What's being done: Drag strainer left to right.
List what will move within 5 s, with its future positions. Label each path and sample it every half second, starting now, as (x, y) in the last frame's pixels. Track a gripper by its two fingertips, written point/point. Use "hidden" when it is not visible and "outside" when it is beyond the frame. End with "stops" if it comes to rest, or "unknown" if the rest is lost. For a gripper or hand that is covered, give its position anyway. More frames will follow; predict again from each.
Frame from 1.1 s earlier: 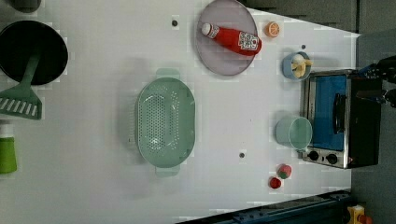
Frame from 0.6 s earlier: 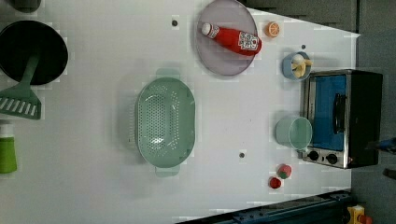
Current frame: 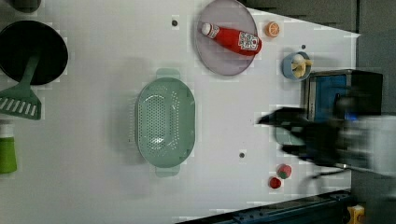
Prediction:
green oval strainer: (165, 123) (165, 123) (165, 123) (166, 122) (173, 122) (187, 124) (211, 123) (230, 120) (247, 119) (263, 118) (268, 118)
black robot gripper: (257, 122)/(280, 149) (204, 125)/(220, 154) (164, 125)/(173, 157) (164, 117)/(170, 146) (180, 106)/(184, 135) (193, 110)/(195, 138) (214, 112)/(216, 139) (234, 109)/(235, 136) (251, 109)/(251, 134) (267, 108)/(268, 132) (287, 106)/(292, 131)

